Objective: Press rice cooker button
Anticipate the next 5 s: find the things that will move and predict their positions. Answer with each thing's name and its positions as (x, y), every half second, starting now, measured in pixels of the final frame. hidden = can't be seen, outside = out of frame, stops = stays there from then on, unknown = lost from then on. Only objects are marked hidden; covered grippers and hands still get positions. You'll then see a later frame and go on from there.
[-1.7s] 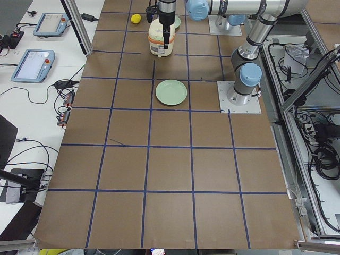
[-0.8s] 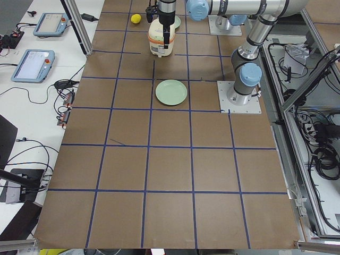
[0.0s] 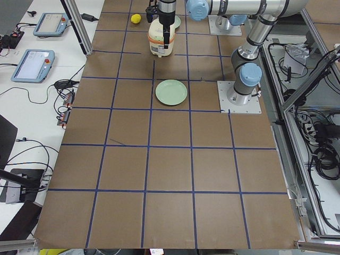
white rice cooker lid: (161, 28) (160, 26) (159, 25) (157, 24) (154, 23) stops

